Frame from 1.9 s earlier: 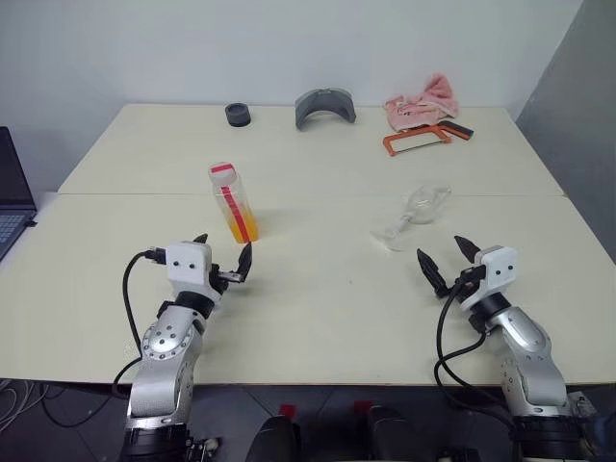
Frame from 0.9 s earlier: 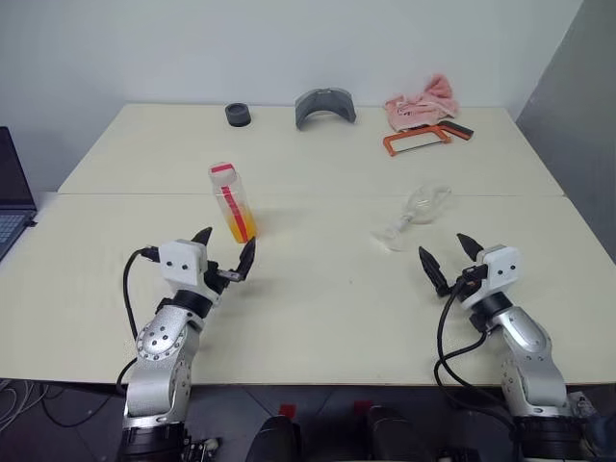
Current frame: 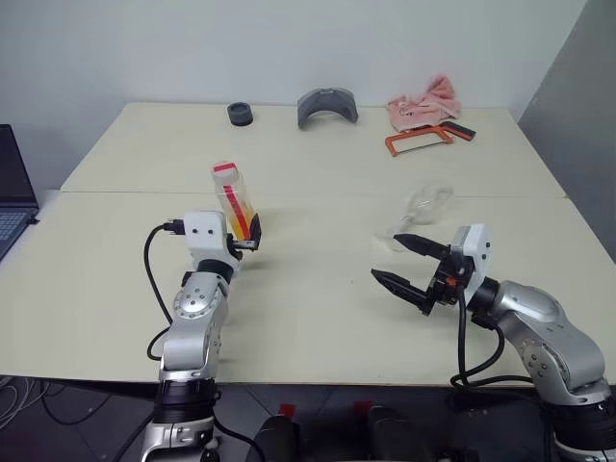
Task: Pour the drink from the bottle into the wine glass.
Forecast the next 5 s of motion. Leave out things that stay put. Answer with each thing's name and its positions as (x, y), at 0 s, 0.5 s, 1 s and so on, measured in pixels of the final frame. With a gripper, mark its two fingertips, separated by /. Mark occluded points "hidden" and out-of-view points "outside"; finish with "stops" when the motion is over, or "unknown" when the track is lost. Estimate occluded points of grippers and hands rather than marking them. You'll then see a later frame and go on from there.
clear bottle of orange drink: (235, 203) (235, 203) (235, 203) (235, 203) (244, 205) (293, 216) (341, 227) (356, 243) (356, 246) (350, 246) (356, 236)
bottle cap with red stripe: (223, 171) (223, 171) (223, 171) (223, 171) (234, 173) (285, 181) (336, 190) (360, 215) (360, 219) (355, 217) (361, 204)
left gripper: (211, 214)/(257, 213) (212, 197)/(257, 195) (212, 186)/(257, 183) (212, 185)/(257, 183) (226, 183)/(268, 183) (285, 191)/(315, 198) (345, 199)/(362, 213) (365, 224)/(374, 246) (366, 228)/(374, 250) (367, 227)/(375, 249) (371, 216)/(380, 236)
right gripper: (371, 270)/(393, 237) (371, 266)/(391, 230) (368, 263)/(388, 226) (368, 262)/(386, 225) (368, 260)/(387, 223) (367, 256)/(389, 219) (366, 252)/(392, 215) (342, 233)/(370, 197) (338, 224)/(358, 200) (335, 229)/(345, 202) (339, 209)/(373, 180)

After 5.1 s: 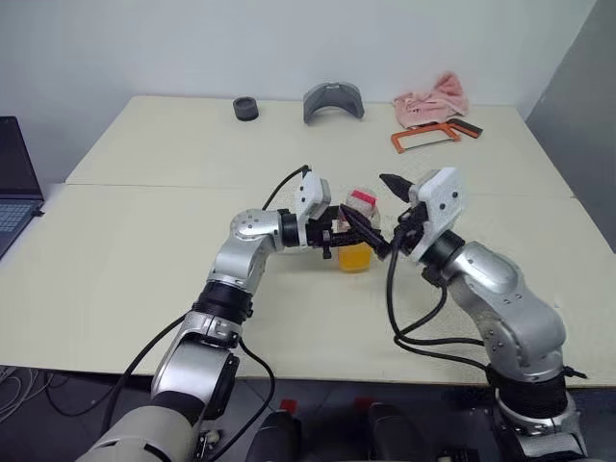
left gripper: (372, 214)/(381, 234) (372, 213)/(380, 234) (370, 225)/(377, 248) (370, 212)/(380, 233) (374, 211)/(384, 231) (375, 211)/(385, 232) (368, 220)/(375, 244) (367, 224)/(373, 249) (367, 223)/(374, 246) (366, 219)/(372, 242) (364, 217)/(372, 239)
right gripper: (340, 205)/(379, 175) (339, 198)/(364, 182) (342, 223)/(347, 198) (346, 210)/(375, 184) (347, 199)/(380, 181) (346, 197)/(372, 186) (332, 218)/(353, 190) (326, 224)/(353, 182) (333, 215)/(366, 175) (351, 218)/(385, 180) (350, 227)/(381, 187)

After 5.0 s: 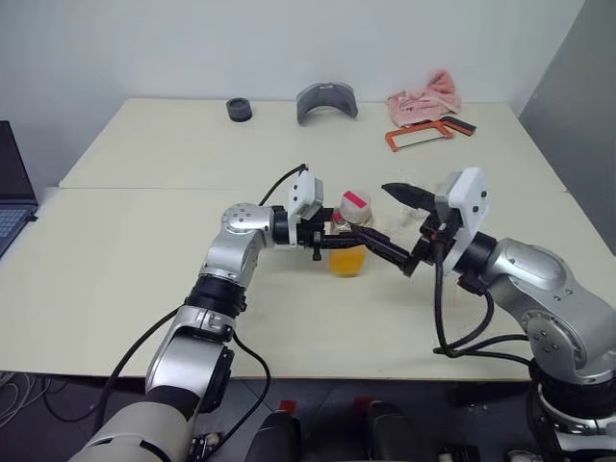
bottle cap with red stripe: (355, 203) (355, 203) (355, 203) (355, 203) (355, 203) (355, 203) (355, 203) (353, 201) (363, 195) (372, 199) (378, 193)
left gripper: (364, 217)/(372, 239) (364, 217)/(372, 239) (364, 217)/(372, 239) (364, 217)/(372, 239) (364, 217)/(372, 239) (364, 217)/(372, 239) (364, 216)/(372, 238) (364, 215)/(372, 236) (373, 212)/(381, 233) (376, 215)/(386, 237) (372, 218)/(382, 239)
right gripper: (350, 227)/(381, 187) (337, 205)/(372, 169) (340, 208)/(374, 172) (343, 211)/(377, 176) (341, 215)/(374, 180) (335, 216)/(366, 181) (332, 215)/(359, 182) (336, 208)/(353, 185) (345, 200)/(362, 179) (354, 205)/(371, 183) (361, 197)/(376, 175)

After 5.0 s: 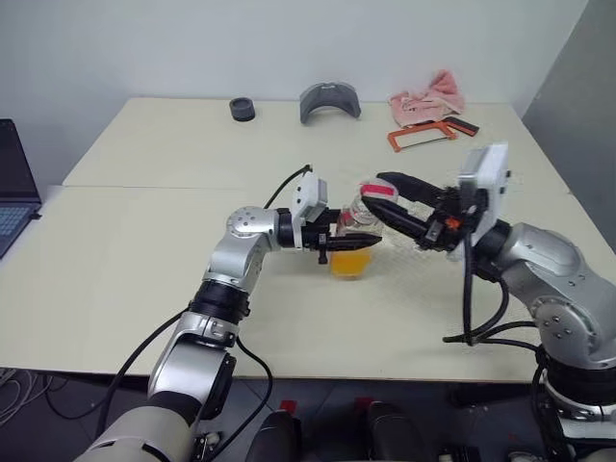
clear bottle of orange drink: (355, 237) (309, 207) (262, 176) (225, 181) (224, 188) (218, 191) stops
bottle cap with red stripe: (378, 193) (418, 237) (458, 281) hidden hidden hidden hidden hidden (470, 291) stops
left gripper: (372, 218)/(382, 239) (314, 186)/(331, 200) (256, 155)/(281, 161) (210, 157)/(237, 159) (202, 167)/(244, 167) (202, 178)/(247, 180) (197, 199)/(239, 203) (211, 218)/(248, 229) (274, 242)/(297, 269) (320, 262)/(327, 304) (321, 263)/(327, 305)
right gripper: (361, 197)/(376, 175) (384, 230)/(406, 203) (407, 262)/(435, 230) (295, 244)/(320, 208) (287, 245)/(311, 211) (290, 251)/(313, 216) (306, 262)/(329, 229) (335, 266)/(360, 240) (383, 238)/(407, 235) (399, 208)/(415, 227) (385, 201)/(398, 223)

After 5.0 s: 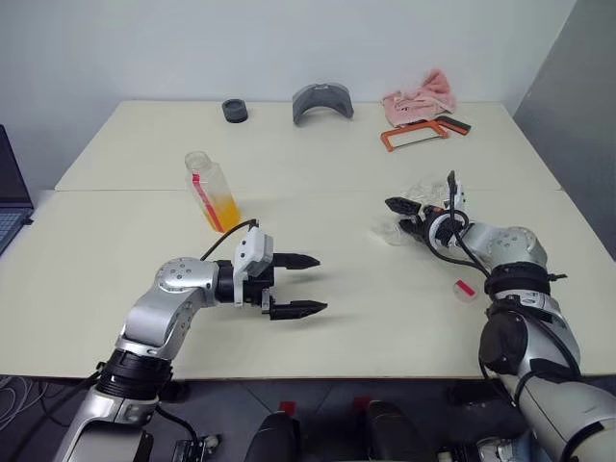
clear wine glass: (413, 210) (421, 186) (415, 174) (393, 194) (342, 181) (331, 192) (327, 197) (329, 197) (332, 197) (337, 197) (338, 197)
left gripper: (321, 263)/(327, 305) (320, 265)/(327, 308) (319, 262)/(328, 303) (307, 253)/(321, 290) (264, 226)/(290, 253) (253, 203)/(283, 231) (254, 191)/(286, 219) (241, 203)/(275, 226) (214, 229)/(253, 243) (187, 208)/(227, 221) (193, 193)/(232, 204)
right gripper: (385, 201)/(398, 223) (391, 196)/(400, 206) (397, 204)/(405, 205) (379, 218)/(387, 215) (332, 209)/(341, 204) (319, 225)/(334, 215) (311, 237)/(334, 218) (324, 252)/(348, 224) (341, 273)/(363, 237) (325, 291)/(342, 246) (318, 285)/(333, 238)

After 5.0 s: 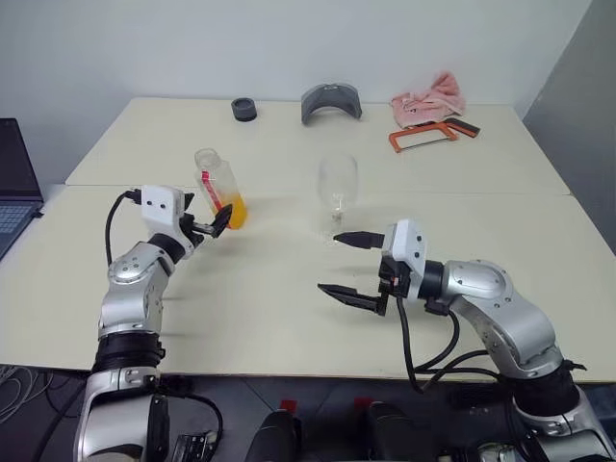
clear bottle of orange drink: (220, 190) (220, 190) (237, 180) (264, 163) (284, 150) (296, 141) (299, 133) (301, 126) (304, 121) (304, 114) (303, 113)
left gripper: (193, 193)/(232, 204) (201, 179)/(240, 189) (226, 166)/(257, 175) (258, 149)/(284, 160) (294, 125)/(306, 152) (316, 121)/(314, 150) (316, 117)/(314, 144) (319, 110)/(317, 138) (321, 109)/(319, 136) (320, 98)/(318, 126) (320, 95)/(318, 124)
right gripper: (318, 285)/(333, 238) (311, 279)/(326, 230) (317, 257)/(338, 213) (333, 223)/(363, 187) (351, 212)/(385, 183) (385, 216)/(417, 185) (377, 229)/(400, 194) (374, 228)/(398, 194) (372, 222)/(396, 187) (366, 224)/(389, 189) (364, 223)/(388, 189)

